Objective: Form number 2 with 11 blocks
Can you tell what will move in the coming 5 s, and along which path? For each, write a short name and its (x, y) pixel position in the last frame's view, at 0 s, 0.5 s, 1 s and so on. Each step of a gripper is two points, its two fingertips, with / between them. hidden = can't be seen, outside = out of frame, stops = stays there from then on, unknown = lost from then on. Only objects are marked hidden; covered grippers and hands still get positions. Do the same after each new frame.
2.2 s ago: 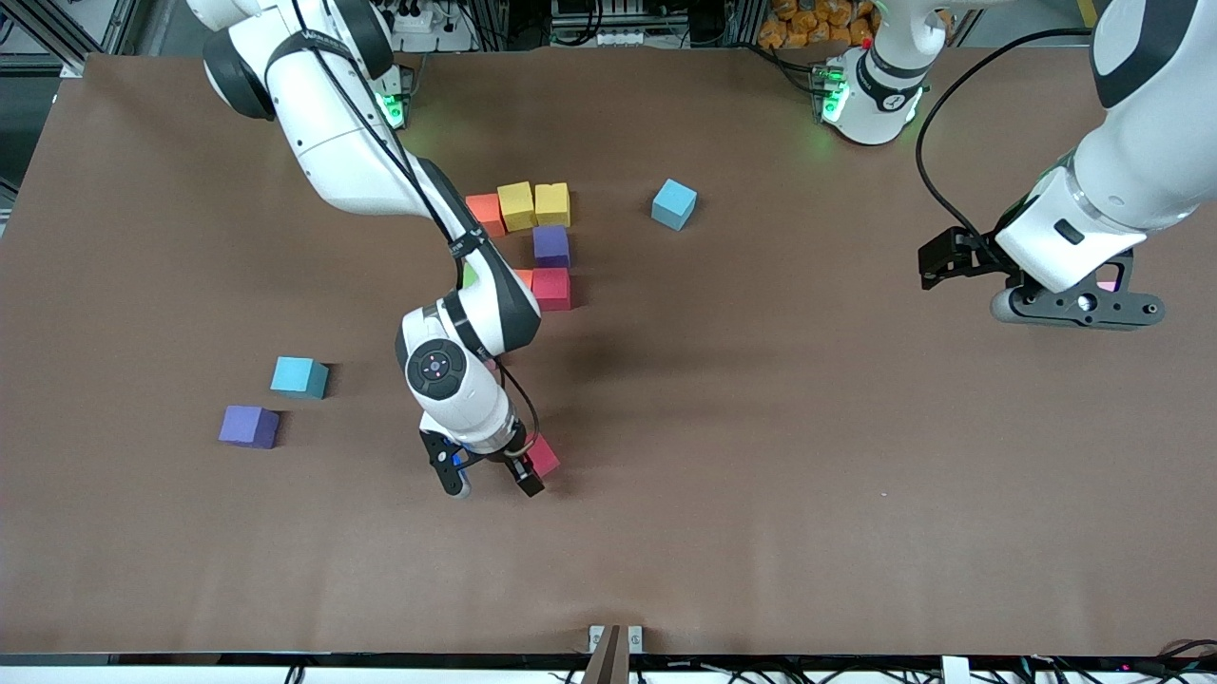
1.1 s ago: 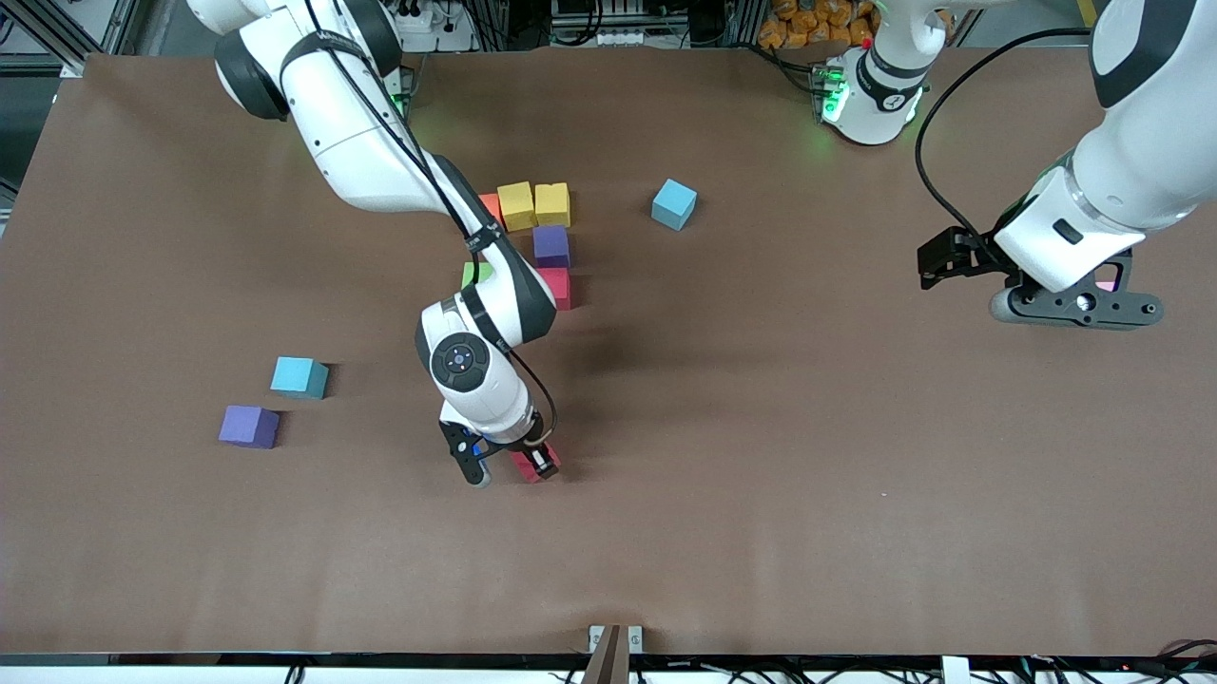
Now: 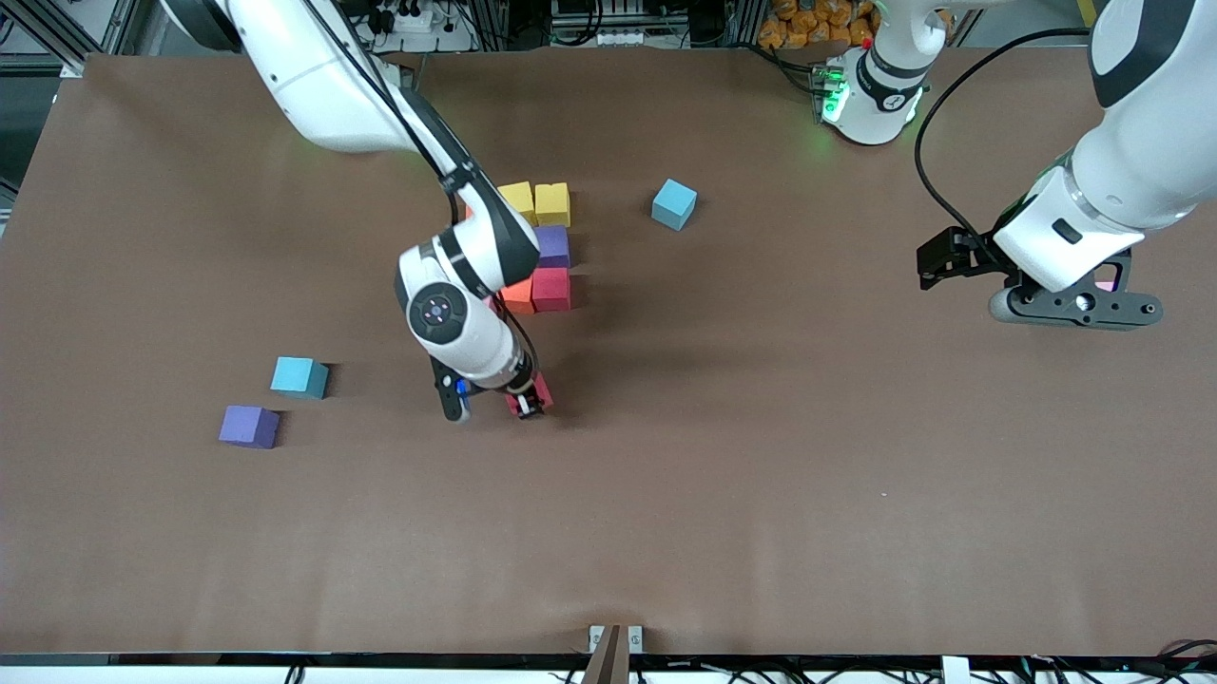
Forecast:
red block: (529, 395) (521, 363) (517, 351) (514, 348) stops
robot's right gripper: (530, 376)/(539, 403) (525, 347)/(531, 374) (525, 332)/(528, 360) (524, 331)/(526, 358) (518, 334)/(518, 361) (516, 335)/(516, 362) (515, 334)/(515, 361) (513, 334)/(513, 361) (510, 323)/(511, 369) stops

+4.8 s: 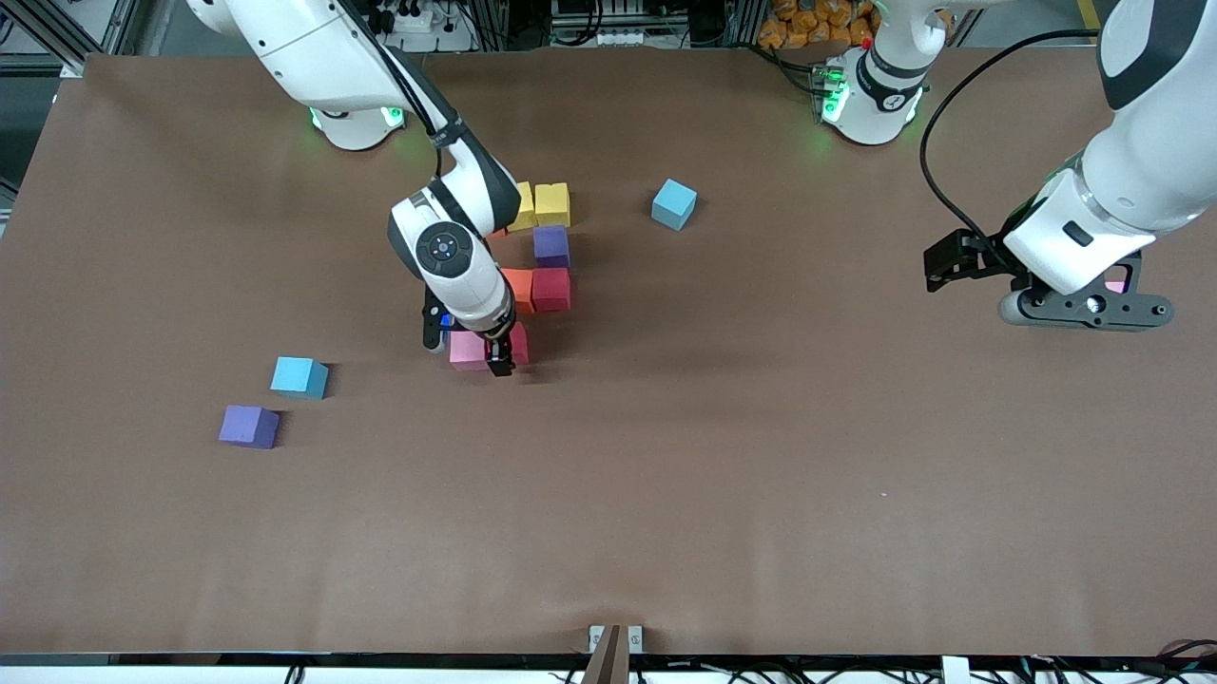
robot's left gripper: (931, 287)/(1010, 292) (931, 287)/(1010, 292) (931, 287)/(1010, 292) (931, 287)/(1010, 292) (933, 287)/(1013, 293) (809, 237)/(881, 253) (675, 205)/(737, 210) (652, 192)/(708, 191) (646, 190)/(698, 184) (652, 188)/(700, 191) (635, 176)/(677, 190)
robot's right gripper: (509, 319)/(510, 366) (515, 316)/(515, 363) (515, 315)/(515, 363) (508, 317)/(510, 366) (430, 321)/(443, 371) (339, 340)/(361, 387) (278, 350)/(305, 393) (265, 354)/(295, 394) (257, 356)/(297, 389) (264, 357)/(311, 382) (236, 354)/(289, 370)

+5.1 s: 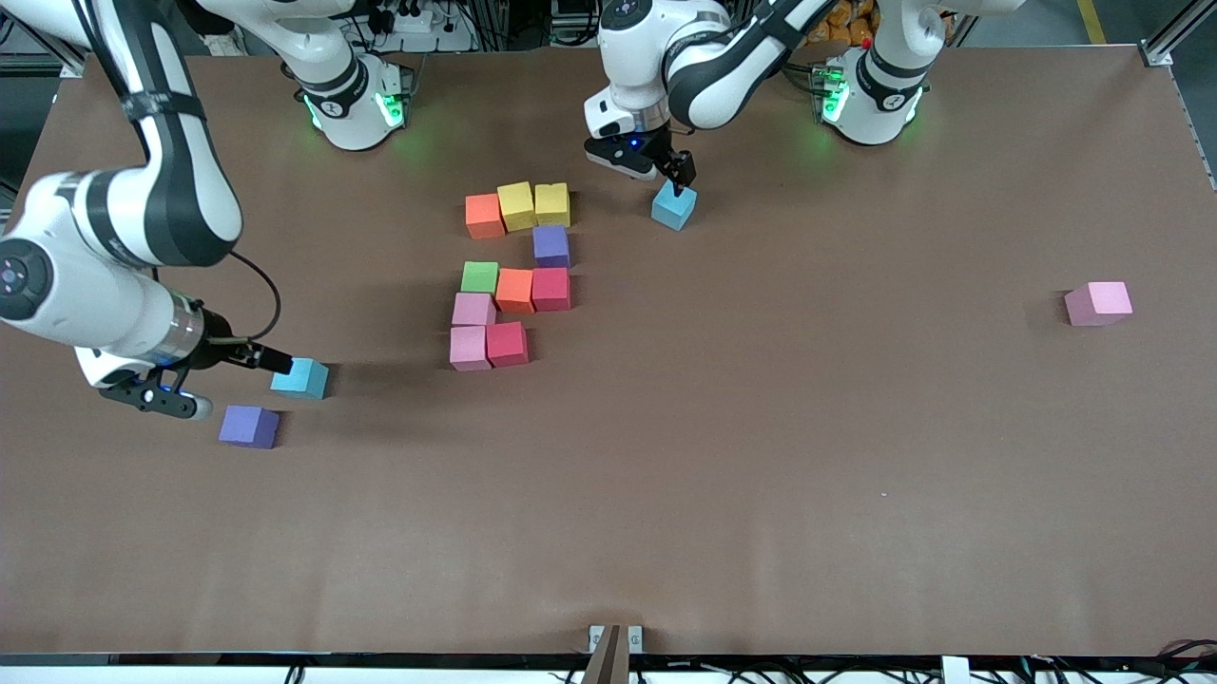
robot's left gripper: (636, 175)/(677, 191) (650, 184)/(690, 207) (650, 178)/(689, 205) (656, 178)/(693, 207) (650, 179)/(687, 208) (651, 184)/(691, 213) (646, 180)/(684, 207) (632, 169)/(664, 198) (659, 172)/(691, 201) (669, 179)/(702, 205) (666, 186)/(700, 212)
robot's right gripper: (233, 353)/(287, 366) (210, 327)/(271, 330) (164, 311)/(229, 309) (113, 305)/(188, 301) (50, 280)/(131, 279) (30, 271)/(111, 273) (41, 271)/(121, 271) (50, 272)/(130, 271) stops

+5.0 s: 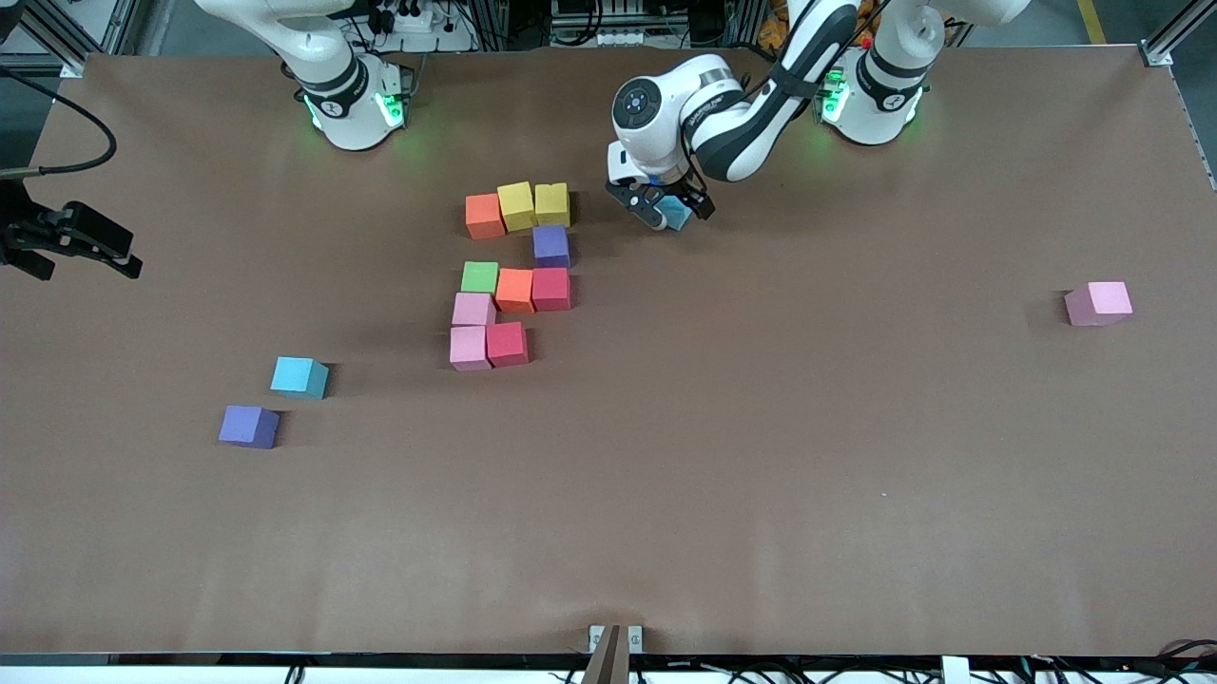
light blue block: (673, 203) (673, 203) (673, 203) (673, 203) (673, 203) (673, 205) (673, 205) (671, 206) (667, 208) (662, 216) (653, 243)
robot's left gripper: (666, 186)/(701, 212) (664, 182)/(698, 208) (661, 175)/(695, 201) (661, 175)/(695, 201) (660, 174)/(693, 201) (661, 175)/(694, 202) (662, 177)/(694, 203) (668, 183)/(689, 200) (667, 186)/(686, 201) (661, 190)/(680, 205) (649, 216)/(670, 233)
robot's right gripper: (57, 273)/(138, 272) (58, 274)/(138, 272) (59, 275)/(140, 273) (61, 277)/(141, 275) (62, 278)/(142, 276) (63, 278)/(142, 276) (66, 278)/(145, 275) (66, 278)/(146, 275) (65, 279)/(145, 276) (52, 283)/(132, 282) (25, 283)/(107, 284)

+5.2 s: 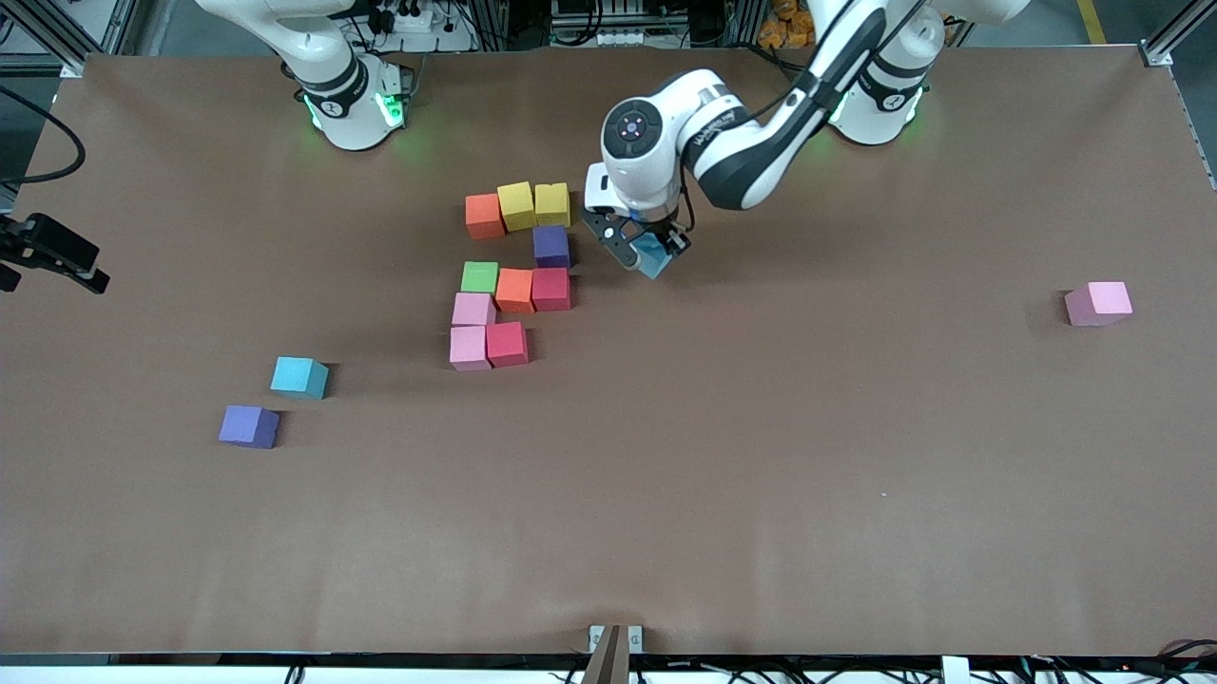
light blue block: (650, 253) (625, 266) (599, 266) (582, 288) (587, 336) (582, 335) (570, 339) (561, 336) stops
robot's left gripper: (651, 228)/(670, 248) (636, 241)/(647, 268) (620, 242)/(617, 270) (591, 280)/(583, 308) (613, 334)/(610, 363) (592, 316)/(593, 343) (585, 326)/(585, 352) (571, 319)/(570, 344) stops
robot's right gripper: (22, 285)/(104, 287) (5, 288)/(86, 292) outside/(80, 297) (0, 295)/(80, 301) outside/(74, 301) outside/(64, 301) outside/(59, 301) outside/(42, 298) stops

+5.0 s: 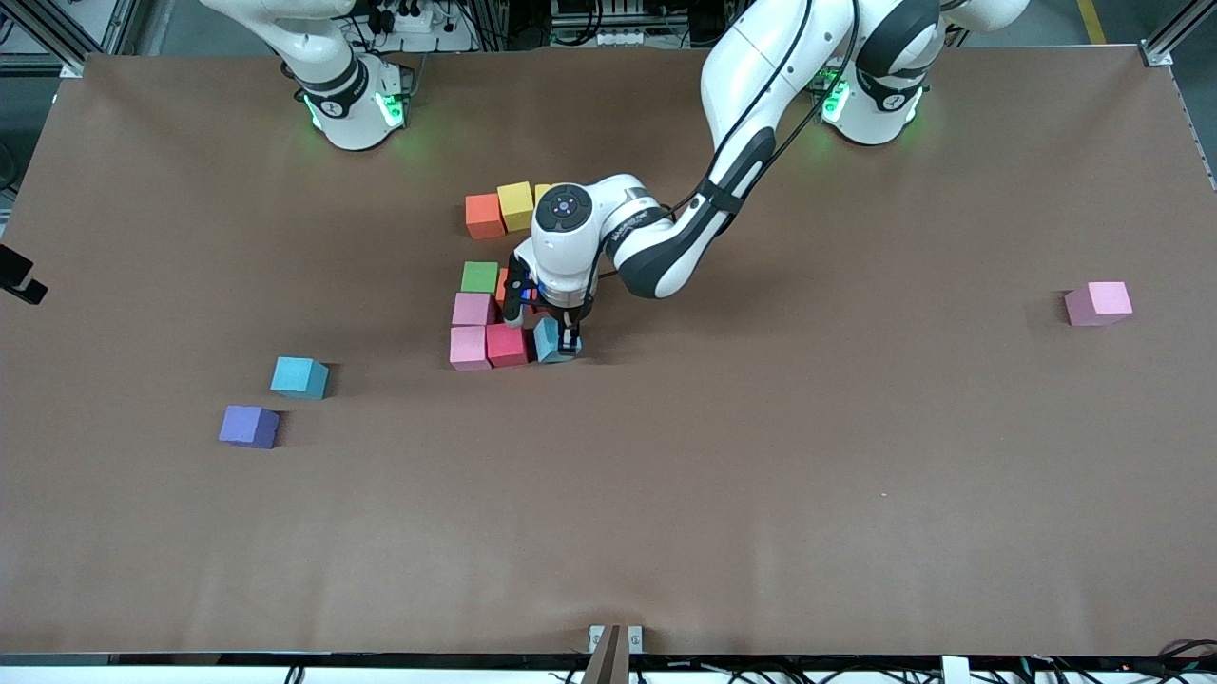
robot's left gripper: (570, 326)/(569, 349) (570, 326)/(568, 349) (570, 326)/(568, 350) (570, 321)/(568, 354) (569, 316)/(567, 360) (569, 316)/(566, 360) (579, 326)/(575, 370) (579, 332)/(575, 377) (569, 327)/(566, 371) (573, 325)/(570, 370) (606, 317)/(605, 368)

